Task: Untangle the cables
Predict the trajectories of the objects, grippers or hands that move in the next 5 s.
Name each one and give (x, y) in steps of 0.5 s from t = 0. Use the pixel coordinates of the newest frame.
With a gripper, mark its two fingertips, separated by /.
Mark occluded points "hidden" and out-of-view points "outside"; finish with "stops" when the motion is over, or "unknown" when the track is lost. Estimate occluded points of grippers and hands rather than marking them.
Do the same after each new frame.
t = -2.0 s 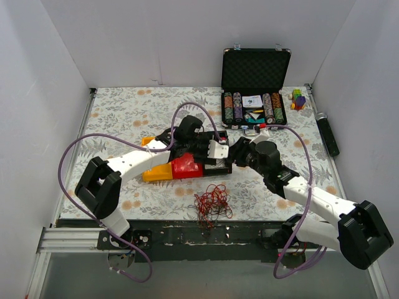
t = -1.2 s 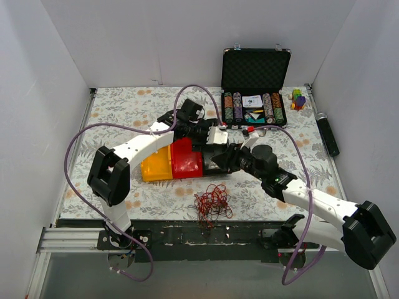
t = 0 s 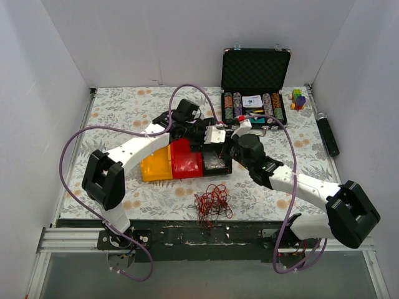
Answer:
robot's left gripper: (210, 134)/(208, 150) (179, 98)/(188, 118) (144, 99)/(160, 112) (129, 106)/(147, 114) stops
robot's right gripper: (212, 144)/(212, 144) (210, 146)/(210, 146) (210, 151)/(210, 151) (208, 142)/(217, 142) (206, 142)/(217, 142) (212, 152)/(221, 152) (209, 143)/(225, 143) (190, 117)/(206, 115) (192, 129)/(200, 127) (210, 134)/(210, 134) (211, 145)/(211, 145)

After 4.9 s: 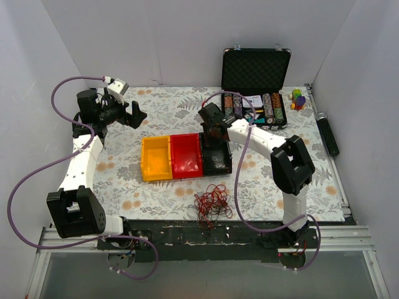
robot's right gripper: (211, 144)/(211, 144) (209, 146)/(211, 145) (204, 144)/(217, 143) (204, 134)/(218, 133) (200, 148)/(213, 142) (194, 159)/(205, 151) (197, 157)/(201, 154) (208, 146)/(208, 146) (210, 151)/(210, 151) (206, 155)/(211, 154) (205, 147)/(215, 146)

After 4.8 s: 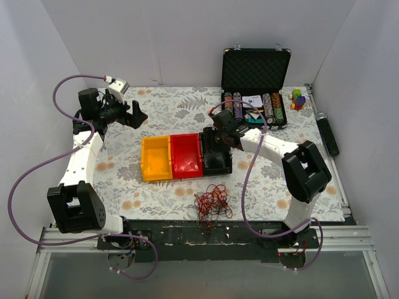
robot's left gripper: (130, 107)/(147, 116) (130, 107)/(147, 116) (130, 107)/(147, 116) (129, 107)/(147, 116) (128, 107)/(146, 116) (128, 107)/(146, 116) (128, 107)/(146, 116) (132, 110)/(148, 121) (149, 115)/(162, 130) (187, 158)/(187, 181) (202, 186)/(193, 206)
robot's right gripper: (204, 151)/(215, 150) (210, 144)/(217, 143) (209, 141)/(209, 141) (204, 154)/(204, 154) (209, 152)/(209, 152) (213, 159)/(213, 159) (211, 159)/(211, 159) (206, 139)/(209, 140) (208, 137)/(211, 137) (221, 170)/(227, 170) (222, 182)/(227, 182)

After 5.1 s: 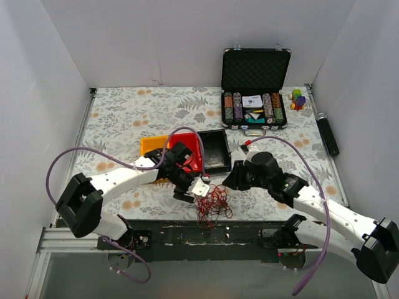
tangle of red and black wires: (213, 204) (214, 203) (219, 201) (223, 201) (222, 200) (223, 198) (225, 198) (229, 199) (233, 198) (236, 197) (237, 197)
single red wire: (212, 201) (213, 200) (218, 196) (223, 193) (222, 192) (225, 190) (227, 187) (233, 178) (235, 149) (235, 119) (212, 92)
robot's left gripper: (201, 190)/(194, 203) (199, 198)/(199, 199) (216, 180)/(216, 181) (221, 178)/(221, 179) (223, 175)/(223, 176) (223, 174)/(224, 175) (227, 172)/(228, 173) (235, 164)/(235, 165) (243, 121)/(244, 123) (225, 53)/(226, 55) outside
robot's right gripper: (223, 182)/(227, 182) (222, 181)/(226, 181) (217, 185)/(225, 181) (223, 180)/(232, 174) (222, 183)/(232, 175) (228, 180)/(239, 171) (215, 179)/(226, 171) (218, 189)/(226, 185) (222, 194)/(233, 191) (224, 198)/(235, 194) (226, 199)/(237, 197)

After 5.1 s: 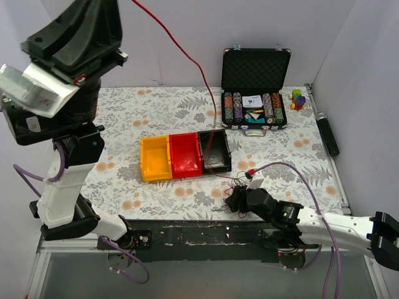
single red wire: (209, 88) (133, 100) (189, 100) (177, 87) (175, 101) (179, 91) (156, 84) (166, 81) (172, 84) (172, 100) (172, 110)
robot's left gripper: outside outside (140, 2)/(143, 3) outside (151, 6)/(154, 7) (137, 3)/(140, 4) (141, 29)/(143, 30) (153, 27)/(155, 28) (158, 34)/(160, 35) (163, 51)/(165, 52) (173, 64)/(174, 64)

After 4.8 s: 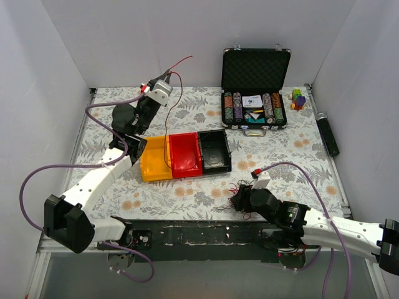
single red wire: (170, 113) (174, 105) (175, 113) (178, 108) (178, 106) (178, 107) (178, 108) (180, 109) (186, 110) (186, 126) (183, 133)
robot's left gripper: (169, 70)/(171, 71) (174, 51)/(176, 52) (182, 63)/(184, 63) (184, 58)/(185, 59) (179, 55)/(181, 56) (180, 58)/(181, 59) (180, 59)/(181, 59) (175, 56)/(176, 57) (169, 65)/(171, 66) (167, 96)/(169, 97) (167, 110)/(168, 111)
robot's right gripper: (231, 198)/(243, 197) (231, 199)/(243, 197) (229, 197)/(244, 195) (218, 181)/(233, 175) (186, 162)/(188, 161) (174, 164)/(179, 161) (162, 155)/(173, 149) (169, 147)/(171, 147) (184, 147)/(184, 147) (182, 150)/(184, 150) (177, 153)/(188, 151)

